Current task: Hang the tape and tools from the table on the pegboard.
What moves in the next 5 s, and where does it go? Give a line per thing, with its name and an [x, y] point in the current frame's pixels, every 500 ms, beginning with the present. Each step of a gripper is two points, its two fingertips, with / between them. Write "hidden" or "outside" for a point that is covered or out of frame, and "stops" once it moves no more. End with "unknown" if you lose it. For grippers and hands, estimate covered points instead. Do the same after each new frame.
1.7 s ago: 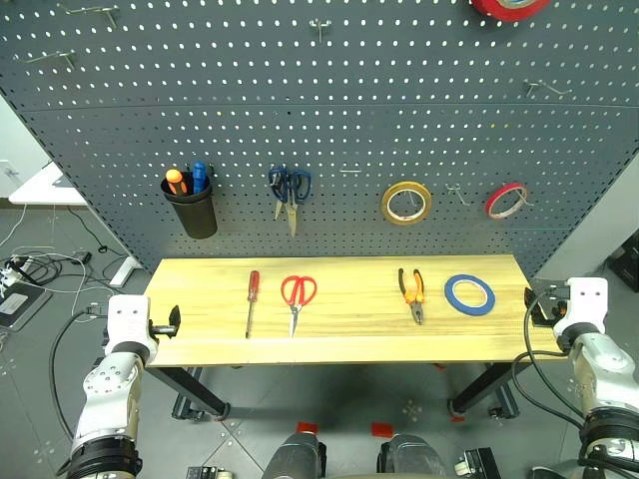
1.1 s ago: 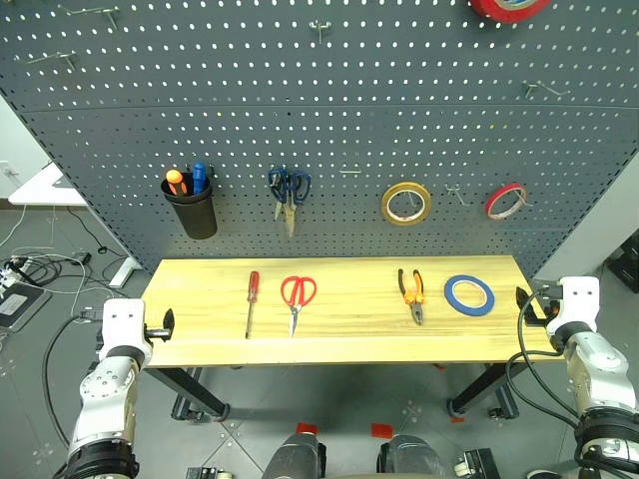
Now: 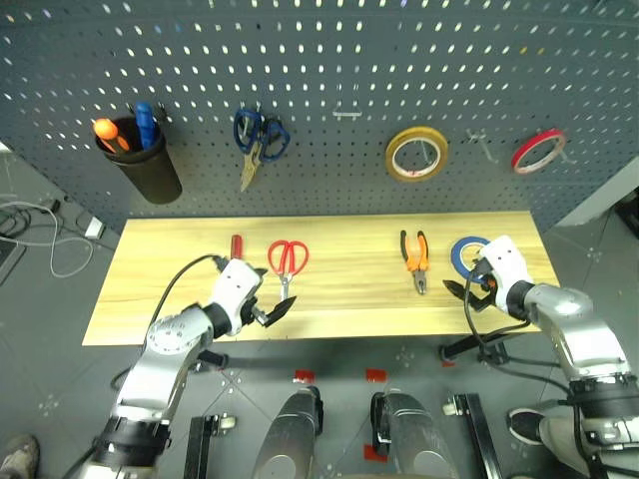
blue tape roll: [474, 258] [475, 247] [475, 236] [495, 190] [515, 132] [500, 125] [482, 125] [475, 123] [470, 120] [479, 120] [488, 121]
orange-handled pliers: [416, 262] [417, 250] [418, 237] [419, 237] [414, 234] [411, 233] [407, 233] [403, 231] [380, 203] [340, 126] [330, 37]
red-handled scissors: [288, 267] [282, 256] [277, 244] [276, 245] [271, 246] stops
red-handled screwdriver: [236, 266] [227, 255] [218, 243] [219, 244] [215, 246] [212, 247] stops
left gripper: [268, 270]/[297, 295] [301, 258]/[323, 292] [334, 246]/[350, 289] [347, 225]/[366, 269] [357, 201]/[380, 246] [333, 214]/[355, 258] [296, 241]/[313, 283] [286, 252]/[302, 292] [270, 254]/[293, 290] [247, 236]/[280, 266] [255, 186]/[292, 218]
right gripper: [442, 280]/[477, 258] [456, 268]/[482, 250] [470, 256]/[486, 242] [475, 214]/[490, 205] [477, 159]/[497, 151] [446, 178]/[473, 171] [405, 223]/[443, 219] [394, 240]/[419, 236] [376, 214]/[389, 210] [337, 147]/[351, 142] [326, 59]/[341, 55]

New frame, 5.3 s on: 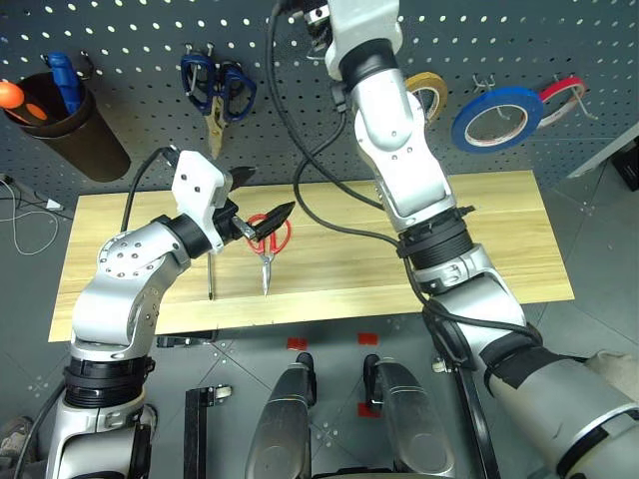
blue tape roll: [497, 120] [494, 123] [476, 121] [486, 121] [484, 121] [494, 121] [489, 124] [484, 127] [474, 130] [478, 130] [482, 130]
orange-handled pliers: hidden [308, 12] [321, 6] [326, 23] [326, 38] [334, 39] [334, 42] [334, 45] stops
red-handled scissors: [268, 245] [270, 243] [270, 243] [270, 243] [270, 243] [273, 242] [268, 238] [263, 234] [259, 225] [248, 183] [237, 142]
left gripper: [257, 168]/[296, 202] [246, 173]/[285, 204] [248, 171]/[289, 200] [250, 178]/[290, 206] [248, 201]/[288, 224] [229, 264]/[271, 271] [235, 261]/[264, 266] [241, 257]/[257, 260] [243, 246]/[249, 249] [235, 207]/[241, 209] [227, 168]/[234, 170]
right gripper: [315, 15]/[330, 11] [303, 42]/[318, 37] [315, 30]/[330, 26] [319, 62]/[344, 56] [327, 99]/[371, 89] [297, 268]/[329, 237] [309, 269]/[341, 235] [322, 270]/[352, 234] [333, 269]/[362, 230] [338, 247]/[371, 209] [343, 225]/[379, 188]

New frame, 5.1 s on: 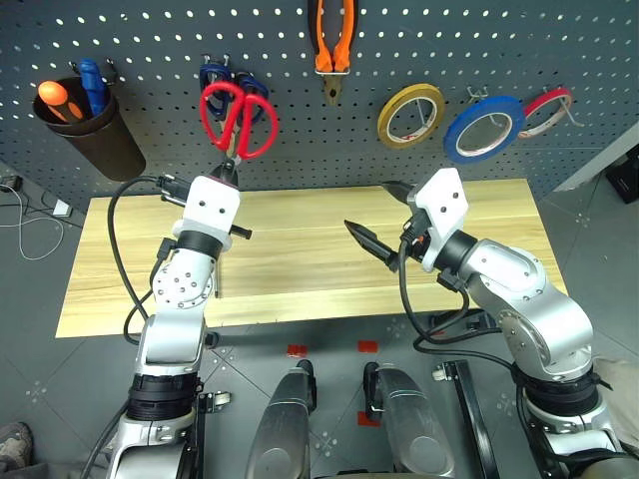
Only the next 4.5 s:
blue tape roll: [483, 130] [477, 129] [477, 127] [476, 127] [478, 132] [477, 136] [471, 137] [465, 141] [460, 144] [456, 156]
orange-handled pliers: [333, 47] [329, 46] [324, 45] [327, 46] [341, 48] [332, 54] [332, 55] [332, 59] [332, 63] [333, 82]
red-handled scissors: [235, 134] [226, 129] [220, 125] [225, 123] [240, 120] [233, 127] [234, 128] [236, 130] [238, 134] [245, 149]
red-handled screwdriver: [216, 246] [214, 247] [211, 248] [202, 233] [193, 205] [102, 42] hidden [72, 50] [112, 91] [135, 110]
left gripper: [226, 161]/[233, 162] [208, 204]/[240, 208] [193, 238]/[231, 238] [191, 228]/[213, 230] [184, 202]/[203, 206] [76, 20]/[104, 26] [29, 0]/[56, 0] [19, 6]/[59, 3] [6, 17]/[68, 8] [126, 139]/[197, 146]
right gripper: [344, 221]/[380, 184] [321, 236]/[355, 200] [292, 256]/[324, 221] [291, 269]/[319, 229] [297, 264]/[324, 221] [286, 231]/[319, 185] [269, 210]/[306, 165] [254, 188]/[297, 141] [251, 172]/[297, 126] [317, 214]/[356, 184]

